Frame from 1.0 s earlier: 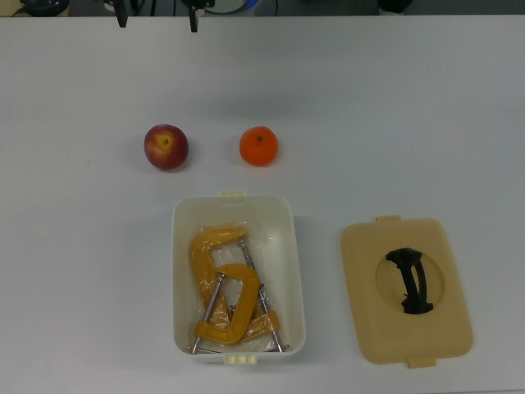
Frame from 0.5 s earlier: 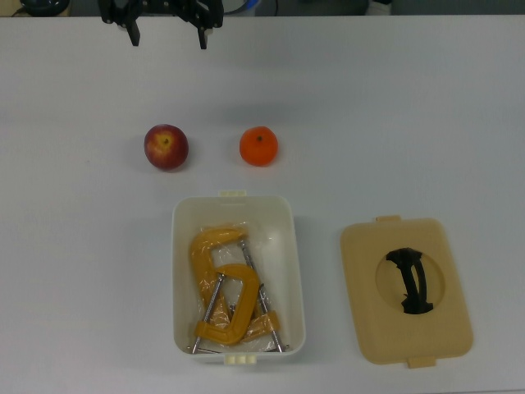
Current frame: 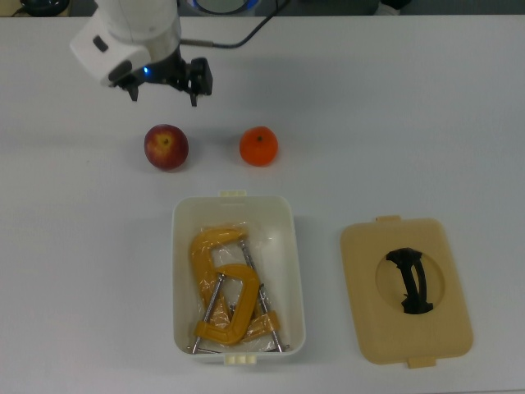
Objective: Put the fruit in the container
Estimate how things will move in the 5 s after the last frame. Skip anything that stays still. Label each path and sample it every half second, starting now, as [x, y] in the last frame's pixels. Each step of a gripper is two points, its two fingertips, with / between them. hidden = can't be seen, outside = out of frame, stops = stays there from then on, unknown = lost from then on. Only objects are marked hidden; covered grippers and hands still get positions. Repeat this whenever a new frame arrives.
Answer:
red apple: [167, 147] [167, 147] [166, 147] [151, 136] [166, 153] [213, 238] [208, 245] stops
orange mandarin: [258, 146] [258, 146] [258, 146] [258, 146] [258, 146] [258, 146] [258, 146] [258, 146] [257, 146] [260, 151] [245, 151]
gripper: [138, 96]/[193, 101] [137, 132]/[186, 136] [142, 141]/[188, 144] [129, 131]/[177, 135] [141, 143]/[194, 151] [180, 204]/[238, 212] [197, 162]/[253, 168] [232, 139]/[279, 138] [231, 140]/[275, 137] [242, 149]/[277, 145] [224, 151]/[269, 150]

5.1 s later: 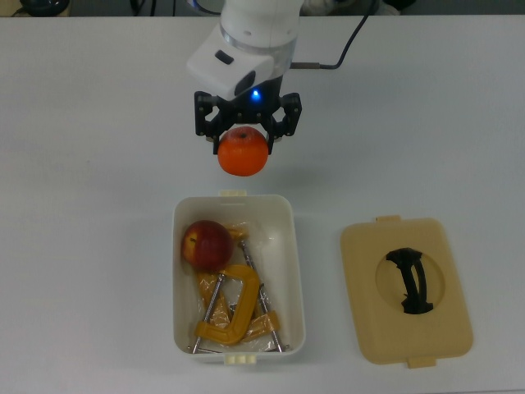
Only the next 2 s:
orange mandarin: [243, 151] [231, 214] [265, 245] [267, 238] [267, 238]
gripper: [219, 151]/[266, 151] [207, 209]/[256, 215] [201, 213]/[261, 221] [203, 141]/[260, 151] [208, 68]/[267, 78]

